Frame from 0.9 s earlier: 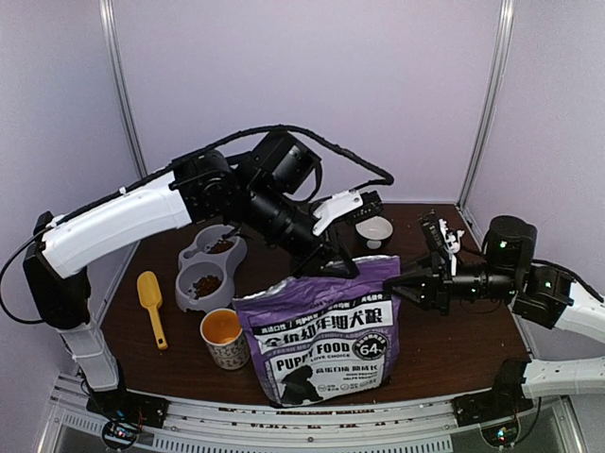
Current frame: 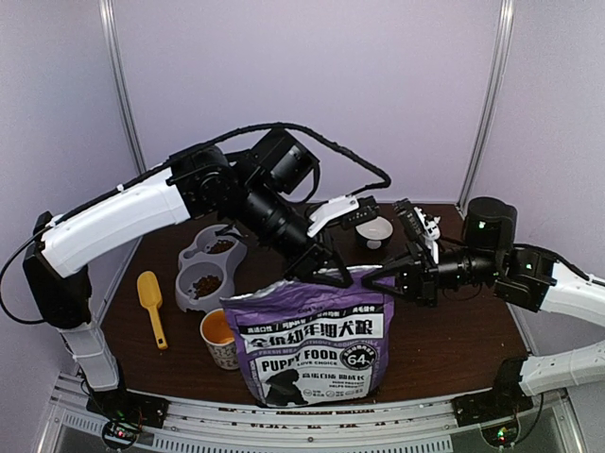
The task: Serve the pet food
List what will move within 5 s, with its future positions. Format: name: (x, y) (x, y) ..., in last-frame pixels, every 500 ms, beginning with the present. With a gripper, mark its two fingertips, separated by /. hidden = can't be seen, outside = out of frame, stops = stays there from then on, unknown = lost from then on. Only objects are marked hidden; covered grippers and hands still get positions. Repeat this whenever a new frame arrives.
purple puppy food bag: (311, 338) (315, 336) (315, 334) (316, 332) (316, 330) (317, 329) (319, 328) (323, 326) (323, 326) (324, 323) (323, 301)
robot's left gripper: (349, 284)/(349, 285) (347, 280)/(348, 282) (336, 282)/(336, 283) (321, 283)/(321, 284) (308, 283)/(309, 287) (293, 279)/(296, 286) (281, 270)/(287, 285) (320, 278)/(321, 280) (344, 274)/(345, 275) (345, 268)/(345, 269) (338, 240)/(339, 241)
robot's right gripper: (363, 281)/(363, 279) (374, 273)/(374, 273) (377, 270)/(377, 270) (378, 268)/(378, 268) (380, 267)/(380, 267) (381, 267)/(381, 267) (383, 267)/(383, 267) (385, 267)/(385, 267) (386, 267)/(386, 267) (388, 261)/(388, 261) (380, 233)/(380, 233)

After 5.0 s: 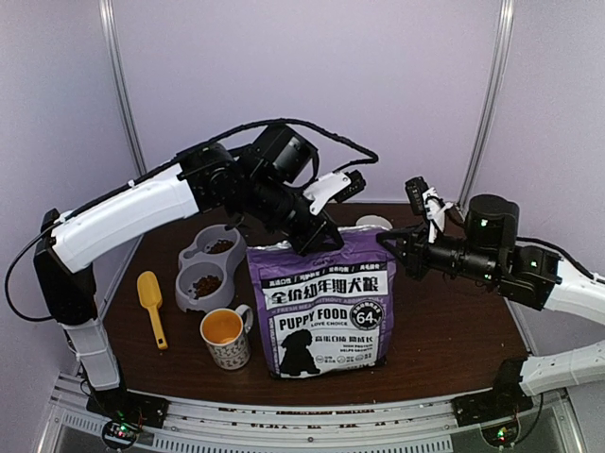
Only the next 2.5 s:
purple puppy food bag: (323, 302) (326, 289) stops
robot's left gripper: (338, 243)/(339, 243) (320, 186)/(346, 205) (147, 185)/(183, 184) (89, 257)/(122, 244) (88, 280)/(120, 267) (96, 265)/(128, 254)
robot's right gripper: (380, 235)/(380, 235) (383, 213)/(404, 205) (444, 192)/(477, 196) (467, 248)/(497, 257) (473, 249)/(502, 260) (469, 246)/(500, 255)

